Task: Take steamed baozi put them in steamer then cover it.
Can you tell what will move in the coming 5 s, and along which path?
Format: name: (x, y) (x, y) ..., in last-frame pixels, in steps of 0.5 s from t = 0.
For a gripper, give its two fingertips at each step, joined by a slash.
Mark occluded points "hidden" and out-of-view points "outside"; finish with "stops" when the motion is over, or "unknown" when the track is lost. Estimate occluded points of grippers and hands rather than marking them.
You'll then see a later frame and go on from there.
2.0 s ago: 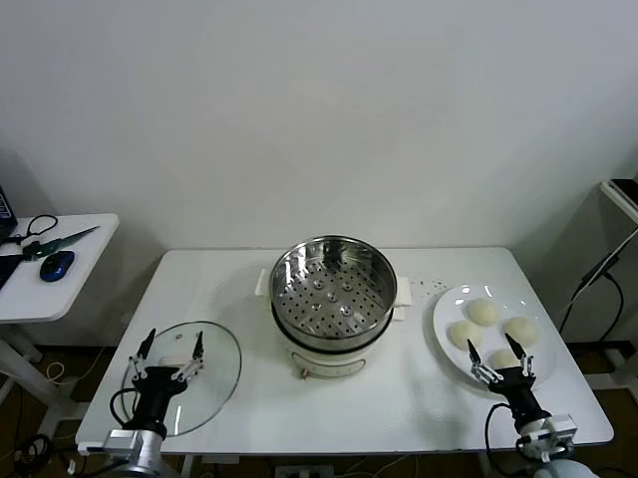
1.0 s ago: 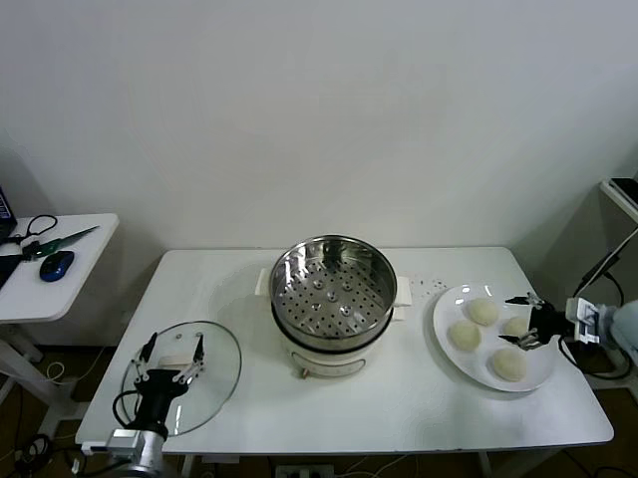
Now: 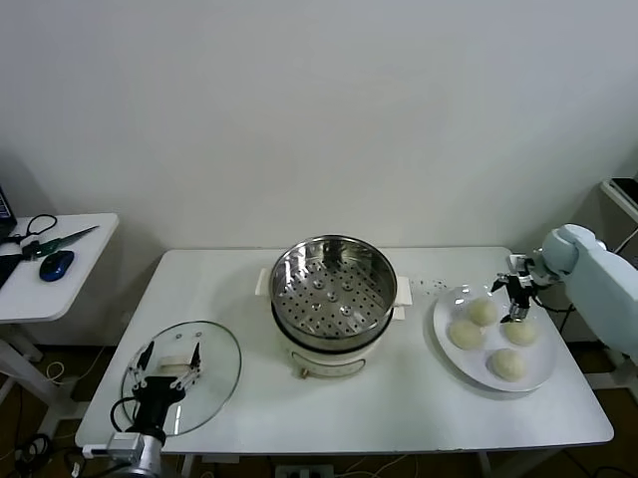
white baozi: (482, 312) (482, 312) (482, 311) (482, 307) (459, 253) (408, 254) (355, 259) (329, 270) stops
robot's left gripper: (153, 341)/(197, 342) (153, 345)/(197, 346) (153, 346)/(197, 348) (153, 349)/(197, 351) (151, 351)/(196, 352) (153, 350)/(198, 351) (151, 349)/(196, 350) (152, 352)/(196, 353) stops
robot's right gripper: (492, 296)/(500, 327) (484, 300)/(492, 330) (482, 304)/(490, 330) (480, 294)/(489, 318) (443, 234)/(459, 257) (353, 216)/(380, 229) (320, 253)/(349, 255) (316, 275)/(344, 274) (315, 274)/(349, 274) (325, 245)/(361, 249) (396, 226)/(421, 256)

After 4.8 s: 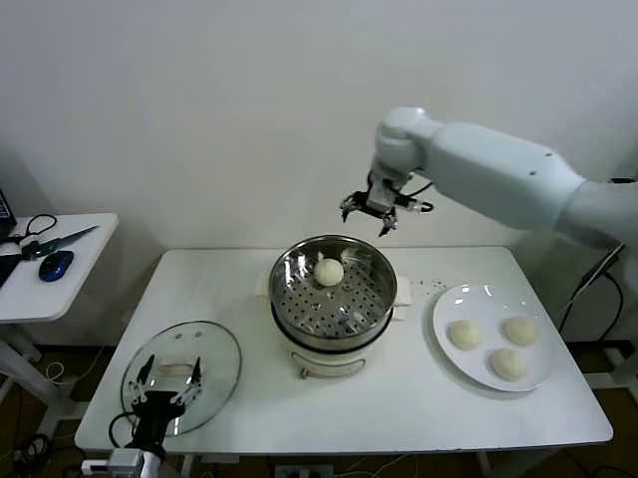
white baozi: (465, 335) (465, 335) (465, 335) (465, 334) (465, 333) (463, 312) (424, 262) (346, 245) (306, 279) (301, 295) (302, 300)
robot's left gripper: (154, 354)/(199, 356) (149, 356)/(195, 358) (147, 360)/(192, 362) (147, 365)/(193, 367) (148, 367)/(193, 369) (149, 368)/(194, 370) (158, 361)/(204, 364) (164, 353)/(209, 357) stops
robot's right gripper: (364, 221)/(396, 243) (444, 265)/(457, 299) (469, 308)/(476, 341) (467, 321)/(473, 353) (464, 324)/(470, 352) (467, 310)/(472, 336) (426, 241)/(431, 267) (338, 234)/(344, 261) (300, 272)/(307, 299) (299, 286)/(307, 315) (312, 273)/(322, 305)

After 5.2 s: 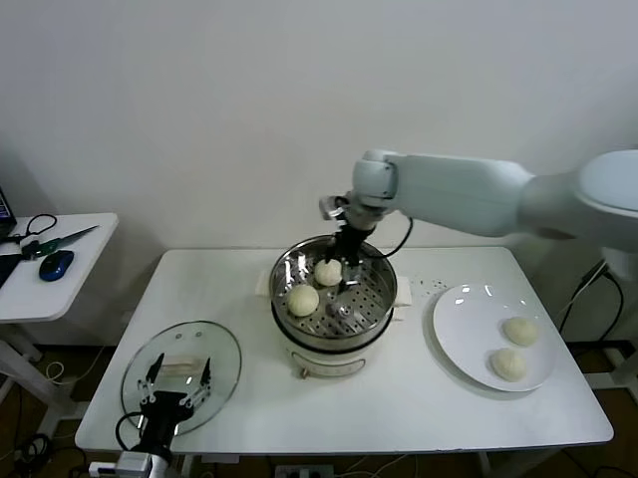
white baozi: (508, 363) (508, 363) (508, 363) (508, 363) (508, 363) (481, 324) (454, 285) (424, 258) (385, 285) (346, 311) (330, 323)
robot's left gripper: (164, 353)/(208, 357) (159, 353)/(205, 357) (157, 356)/(203, 360) (155, 361)/(201, 365) (157, 363)/(202, 367) (159, 362)/(204, 366) (158, 364)/(204, 368) (159, 368)/(205, 372) (155, 370)/(201, 374) (155, 374)/(200, 378) (157, 375)/(202, 379)
robot's right gripper: (336, 261)/(347, 293) (427, 274)/(440, 308) (488, 327)/(501, 363) (507, 345)/(521, 380) (504, 350)/(519, 384) (501, 348)/(514, 377) (471, 292)/(495, 316) (394, 252)/(427, 264) (326, 293)/(360, 295) (315, 326)/(350, 324) (312, 318)/(352, 316)

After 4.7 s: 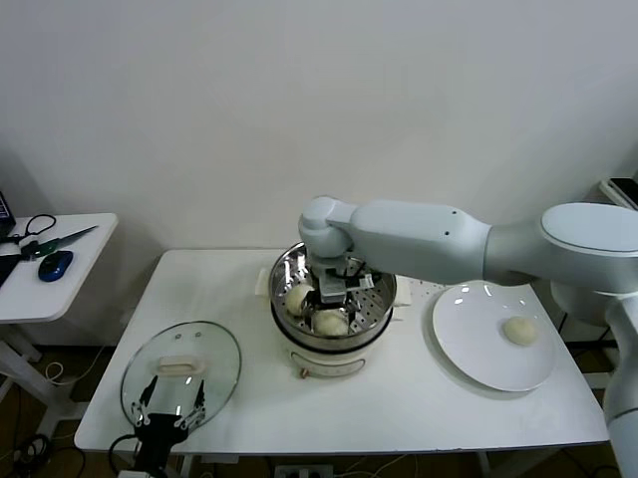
white baozi: (520, 331) (520, 331) (520, 331) (520, 331) (520, 331) (520, 331) (520, 331) (514, 319) (482, 275) (419, 238) (389, 263)
robot's left gripper: (157, 375)/(203, 379) (156, 374)/(202, 377) (157, 371)/(203, 376) (155, 374)/(201, 379) (160, 372)/(206, 377) (161, 374)/(207, 379) (162, 374)/(207, 379) (163, 373)/(208, 378) (170, 370)/(215, 376) (181, 360)/(226, 368) (182, 361)/(227, 369)
robot's right gripper: (313, 328)/(352, 326) (316, 300)/(355, 301) (380, 247)/(411, 273) (467, 273)/(484, 306) (514, 308)/(528, 341) (522, 317)/(533, 349) (519, 321)/(530, 352) (518, 319)/(527, 344) (485, 265)/(493, 290) (411, 228)/(418, 254) (371, 251)/(378, 278)

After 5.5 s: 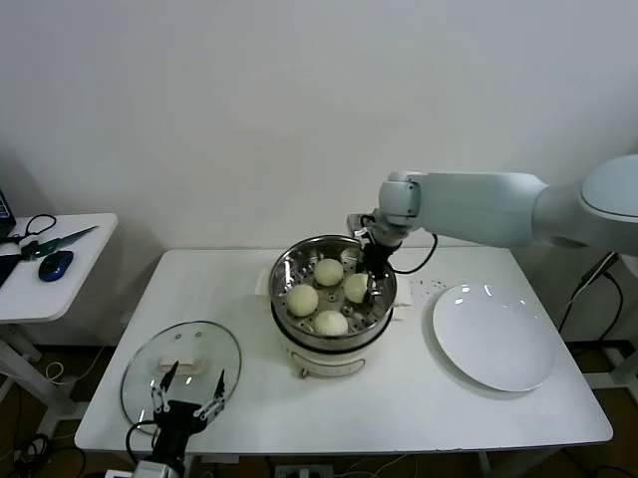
glass lid with white handle: (180, 378) (180, 378) (180, 378) (180, 378) (180, 378) (180, 378) (180, 378) (180, 378) (180, 378) (179, 377) (168, 363)
robot's left gripper: (179, 361)/(223, 369) (177, 359)/(222, 366) (171, 355)/(217, 362) (167, 348)/(214, 356) (165, 337)/(210, 351) (164, 337)/(193, 363) (175, 343)/(182, 370) (178, 340)/(180, 366) (178, 331)/(182, 355) (180, 338)/(182, 347) (172, 329)/(173, 331)
robot's right gripper: (360, 276)/(367, 302) (359, 278)/(369, 310) (360, 255)/(369, 288) (368, 221)/(361, 256) (409, 213)/(385, 238) (452, 239)/(421, 254) (489, 279)/(456, 288) (500, 295)/(465, 302) (495, 303)/(461, 311) (490, 309)/(456, 318) (493, 308)/(459, 317)

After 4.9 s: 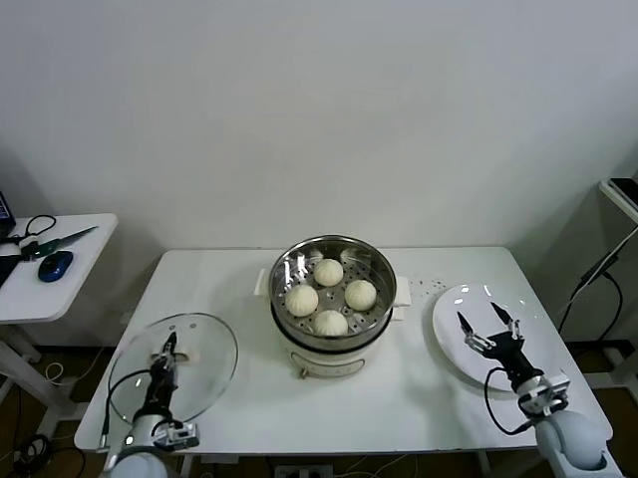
glass lid with white handle: (172, 370) (149, 335) (198, 291) (272, 278) (316, 281) (328, 283) (332, 285) stops
robot's left gripper: (176, 333)/(177, 336) (150, 298)/(151, 300) (188, 246)/(189, 249) (265, 232)/(266, 235) (316, 236)/(317, 239) (329, 243)/(329, 246) (334, 246)/(334, 249) (335, 248)/(335, 251) (333, 246)/(333, 254) (322, 239)/(325, 265) (272, 252)/(288, 283)

